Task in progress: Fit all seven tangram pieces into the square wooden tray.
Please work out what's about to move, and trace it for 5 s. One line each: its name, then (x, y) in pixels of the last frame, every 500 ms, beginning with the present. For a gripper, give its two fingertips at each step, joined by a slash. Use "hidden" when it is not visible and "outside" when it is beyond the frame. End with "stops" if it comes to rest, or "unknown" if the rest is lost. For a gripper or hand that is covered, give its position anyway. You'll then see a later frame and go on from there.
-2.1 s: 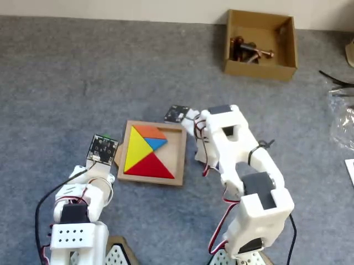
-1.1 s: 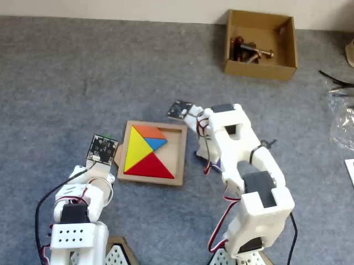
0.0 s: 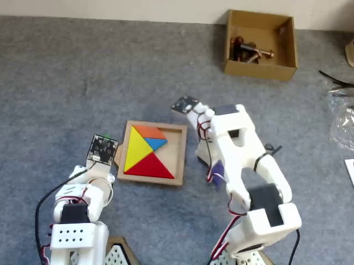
right gripper: (221, 160)/(213, 165) (221, 162)/(212, 167) (221, 165)/(211, 169) (222, 168)/(212, 172) (224, 173)/(214, 177) (224, 174)/(213, 178) (222, 174)/(211, 178) (219, 173)/(209, 177) (219, 173)/(209, 177) (218, 172)/(209, 176) (217, 172)/(210, 175)

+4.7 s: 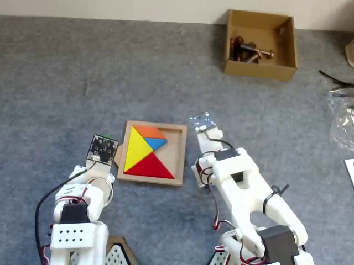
purple triangle tangram piece: hidden (209, 184) (211, 190) (212, 192) (212, 192) (212, 192) hidden hidden hidden hidden hidden
right gripper: (218, 172)/(210, 175) (216, 172)/(210, 175) (217, 176)/(212, 178) (219, 175)/(213, 176) (220, 178)/(214, 179) (220, 188)/(214, 189) (220, 190)/(215, 192) (220, 193)/(215, 195) (219, 190)/(214, 192) (216, 179)/(211, 182) (214, 171)/(210, 174)

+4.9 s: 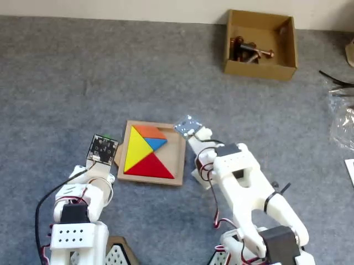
right gripper: (215, 172)/(210, 176) (212, 159)/(207, 162) (211, 147)/(205, 149) (205, 154)/(199, 154) (203, 159)/(198, 159) (203, 159)/(197, 160) (204, 156)/(196, 158) (205, 156)/(194, 158) stops

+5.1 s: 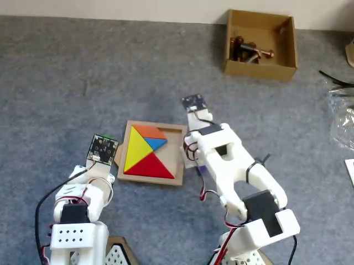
purple triangle tangram piece: (203, 161) (204, 162) (203, 169) (201, 177) (204, 184) (204, 186) hidden hidden hidden (202, 181) (199, 174)
right gripper: (207, 157)/(192, 160) (209, 156)/(198, 159) (208, 157)/(200, 160) (207, 158)/(201, 160) (210, 169)/(204, 171) (211, 163)/(205, 165) (211, 177)/(205, 179) (212, 190)/(206, 193) (212, 203)/(207, 206) (215, 191)/(210, 194) (212, 179)/(207, 181)

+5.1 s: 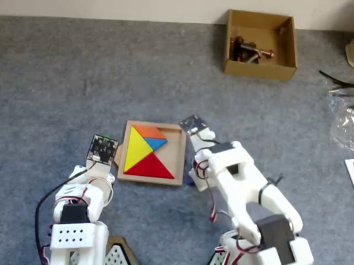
purple triangle tangram piece: (199, 172) (198, 168) (197, 165) hidden hidden (195, 167) (198, 169) (206, 170) (214, 171) (218, 172) (218, 172)
right gripper: (211, 176)/(206, 179) (213, 172)/(208, 174) (213, 170)/(208, 173) (210, 177)/(204, 180) (207, 173)/(199, 176) (203, 161)/(190, 165) (203, 160)/(189, 166) (212, 162)/(198, 168) (220, 164)/(207, 170) (223, 165)/(211, 170) (220, 163)/(209, 169)

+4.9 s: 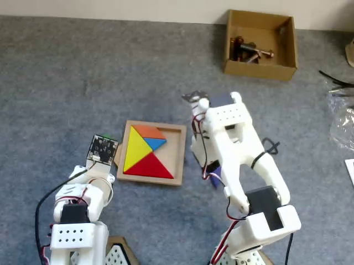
right gripper: (220, 163)/(208, 168) (223, 164)/(211, 169) (224, 167)/(210, 173) (225, 167)/(210, 173) (225, 168)/(209, 174) (224, 165)/(207, 171) (224, 165)/(208, 172) (223, 165)/(209, 172) stops

